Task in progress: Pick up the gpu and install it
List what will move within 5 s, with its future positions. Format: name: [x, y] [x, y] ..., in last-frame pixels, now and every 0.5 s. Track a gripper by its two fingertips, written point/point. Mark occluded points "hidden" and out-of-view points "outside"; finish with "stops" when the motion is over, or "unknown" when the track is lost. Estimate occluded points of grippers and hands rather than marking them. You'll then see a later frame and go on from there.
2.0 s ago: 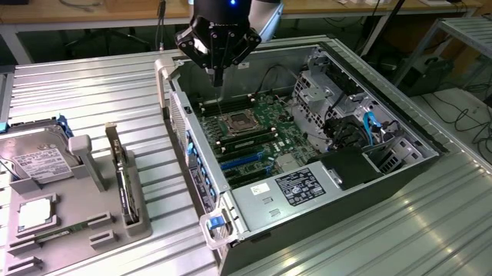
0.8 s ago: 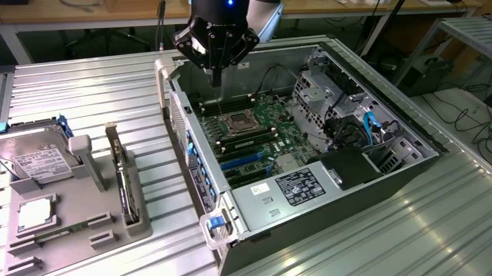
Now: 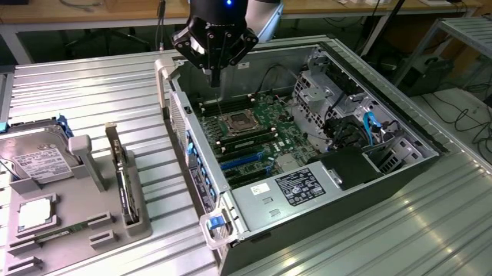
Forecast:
gripper: [215, 84]/[214, 84] [214, 84]/[214, 84] [213, 84]/[213, 84] [212, 84]/[212, 84] [211, 85]/[211, 85] [210, 85]/[210, 85] [210, 85]/[209, 85] [209, 85]/[208, 85] [208, 85]/[207, 85] stops

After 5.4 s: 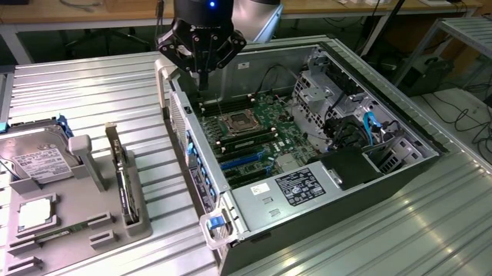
gripper: [203, 87]/[203, 87] [202, 88]/[202, 88] [199, 90]/[199, 90] [196, 92]/[195, 92] [193, 93]/[192, 93] [189, 94]/[189, 94] [186, 95]/[186, 96] [183, 97]/[182, 97] [179, 98]/[179, 98] [176, 99]/[175, 99] [173, 100]/[172, 100]

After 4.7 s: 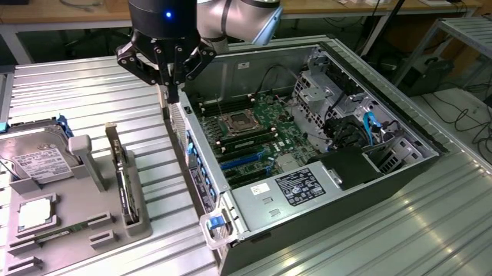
gripper: [175, 100]/[174, 100] [172, 101]/[171, 101] [168, 102]/[168, 102] [165, 103]/[165, 103] [161, 105]/[160, 105] [157, 106]/[157, 106] [153, 107]/[153, 107] [149, 109]/[149, 109] [145, 111]/[145, 111] [142, 112]/[142, 112] [138, 114]/[137, 114]

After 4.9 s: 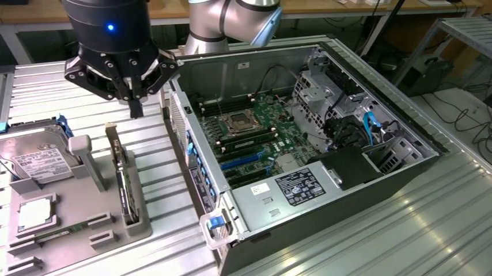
gripper: [138, 114]/[138, 114] [134, 116]/[134, 116] [130, 120]/[130, 120] [126, 122]/[125, 122] [119, 125]/[119, 125] [114, 127]/[113, 127] [107, 129]/[107, 129] [101, 131]/[101, 131] [94, 134]/[93, 134] [88, 136]/[87, 136] [85, 137]/[85, 137]

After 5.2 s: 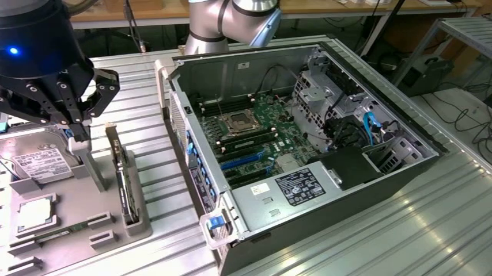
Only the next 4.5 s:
gripper: [85, 137]/[85, 137] [85, 137]/[85, 137] [85, 137]/[85, 137] [91, 136]/[79, 138] [101, 133]/[67, 139] [105, 132]/[62, 139] [105, 132]/[63, 139] [106, 132]/[64, 139] [109, 133]/[68, 141] [111, 137]/[72, 145]

